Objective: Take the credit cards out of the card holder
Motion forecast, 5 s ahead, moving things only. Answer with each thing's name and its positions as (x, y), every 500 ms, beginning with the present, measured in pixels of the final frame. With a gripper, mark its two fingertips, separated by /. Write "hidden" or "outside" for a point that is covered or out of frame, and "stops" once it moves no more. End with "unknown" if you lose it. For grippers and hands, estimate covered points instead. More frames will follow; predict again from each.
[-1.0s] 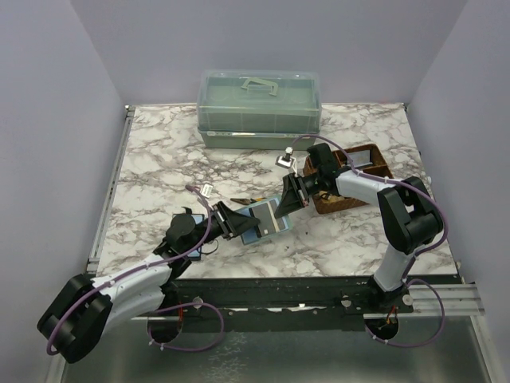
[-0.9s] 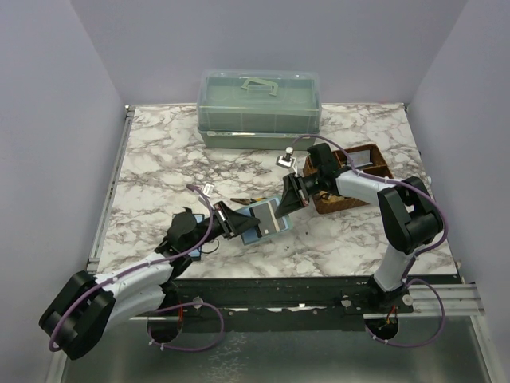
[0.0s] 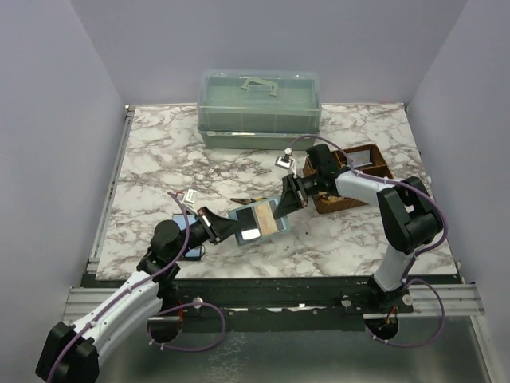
black credit card: (248, 223) (241, 214) (248, 215) (265, 220) (274, 216) (286, 206) (338, 169) (367, 159) (367, 179) (367, 186) (367, 186)
robot's left gripper: (244, 221)/(244, 221) (236, 213)/(236, 213) (244, 215)/(244, 215) (263, 219)/(263, 219) (271, 214)/(271, 214) (266, 210)/(270, 211) (241, 202)/(250, 203) (236, 208)/(248, 208) stops
robot's right gripper: (274, 217)/(274, 217) (275, 224)/(275, 224) (278, 218)/(282, 214) (282, 212)/(279, 205) (282, 211)/(279, 210) (280, 210)/(280, 210) (311, 180)/(311, 180) (384, 152)/(384, 152) (374, 175)/(374, 175) (370, 182)/(369, 181) (370, 178)/(369, 173)

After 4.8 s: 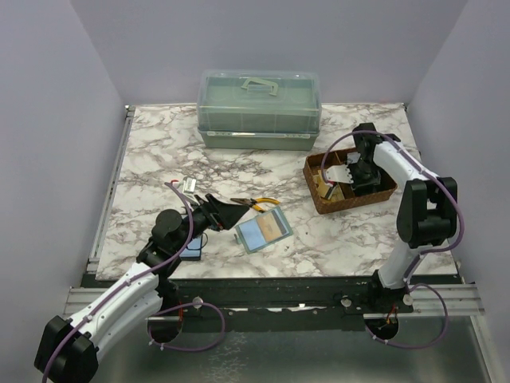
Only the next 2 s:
robot's left gripper: (235, 205)/(247, 206) (236, 205)/(248, 206) (228, 179)/(244, 176) (187, 150)/(208, 142) (180, 146)/(202, 139)
robot's right gripper: (370, 186)/(369, 182) (369, 172)/(369, 166) (350, 163)/(372, 142) (363, 127)/(392, 124) (376, 113)/(405, 114)

